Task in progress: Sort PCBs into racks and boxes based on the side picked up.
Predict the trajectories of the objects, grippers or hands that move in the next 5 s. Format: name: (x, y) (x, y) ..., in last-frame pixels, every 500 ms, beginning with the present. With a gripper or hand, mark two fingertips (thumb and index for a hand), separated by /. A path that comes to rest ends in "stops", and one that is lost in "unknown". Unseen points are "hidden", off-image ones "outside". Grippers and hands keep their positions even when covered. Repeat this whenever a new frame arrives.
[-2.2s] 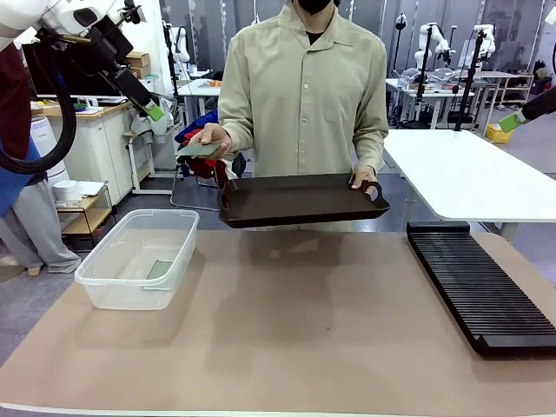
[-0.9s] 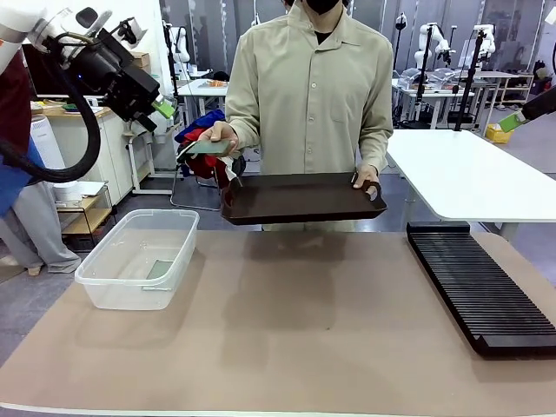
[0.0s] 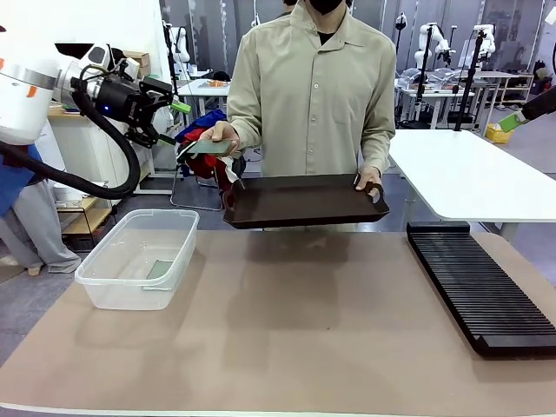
green circuit board: (209, 147) (209, 145) (209, 145) (208, 144) (208, 142) (208, 140) (208, 136) stops
dark brown tray: (305, 201) (309, 202) (309, 204) (310, 205) (312, 205) (313, 206) (314, 206) (313, 205) (314, 206) (316, 205) (313, 200)
hand on the left: (215, 140)/(199, 142) (216, 138)/(200, 141) (216, 138)/(200, 141) (215, 136)/(200, 138) (215, 134)/(200, 136) (215, 132)/(201, 133) (215, 126)/(201, 128) (214, 123)/(202, 125) (214, 123)/(202, 125) (238, 160)/(218, 182) (243, 185)/(228, 194)
hand on the right: (358, 189)/(371, 195) (362, 189)/(374, 195) (363, 191)/(376, 197) stops
robot's left gripper: (190, 113)/(177, 142) (189, 111)/(176, 141) (193, 117)/(186, 151) (197, 119)/(196, 156) (209, 137)/(209, 139) stops

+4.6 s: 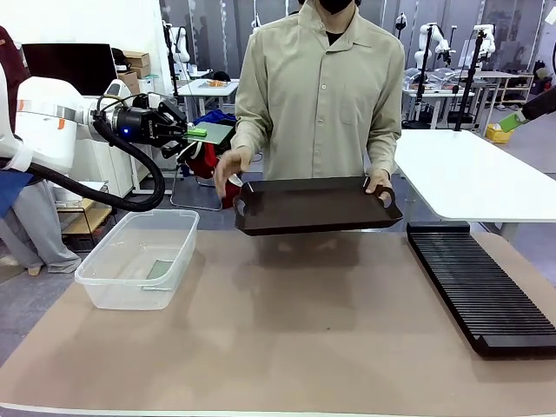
green circuit board: (209, 133) (209, 133) (209, 133) (209, 133) (207, 135) (199, 143) (176, 162) (155, 190) (147, 217) (152, 232) (153, 233)
dark brown tray: (316, 205) (313, 199) (307, 194) (309, 192) (314, 192) stops
hand on the left: (244, 169)/(222, 196) (242, 189)/(229, 194) (236, 185)/(224, 189) (238, 182)/(226, 187) (243, 181)/(231, 186) stops
hand on the right: (367, 192)/(382, 198) (365, 189)/(379, 194) (359, 185)/(373, 189) (361, 183)/(375, 187) (367, 184)/(381, 189) stops
robot's left gripper: (207, 136)/(207, 137) (207, 136)/(207, 137) (207, 136)/(207, 137) (207, 136)/(207, 137) (206, 138)/(206, 139) (197, 146)/(196, 147) (171, 163)/(171, 164) (153, 194)/(153, 194) (145, 220)/(144, 220) (154, 238)/(153, 238) (153, 234)/(152, 235)

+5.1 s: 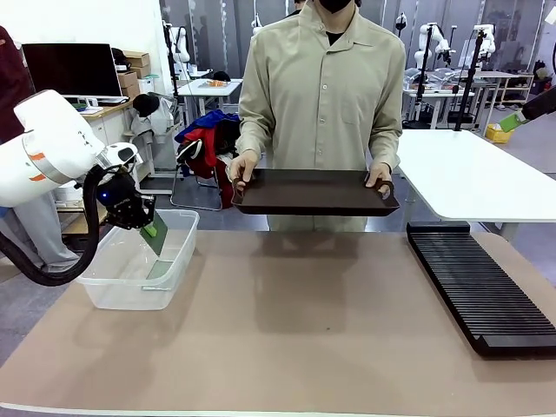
green circuit board: (153, 233) (155, 241) (157, 250) (159, 259) (159, 271) (158, 277) stops
robot's left gripper: (153, 235)/(152, 236) (158, 252)/(157, 252) (161, 261)/(160, 261) (164, 267)/(157, 270) (166, 263)/(147, 270) (161, 253)/(131, 262) (160, 248)/(131, 257) (161, 248)/(131, 257) (159, 229)/(132, 236) (141, 189)/(120, 190) (115, 167)/(104, 161)

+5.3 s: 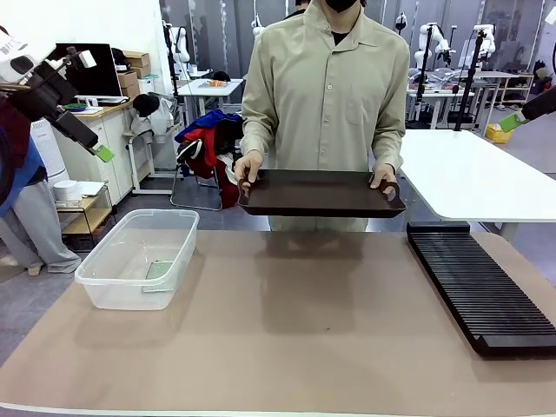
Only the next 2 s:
robot's left gripper: (108, 159)/(98, 151) (108, 157)/(97, 148) (108, 146)/(104, 133) (104, 137)/(102, 121) (104, 137)/(102, 120)

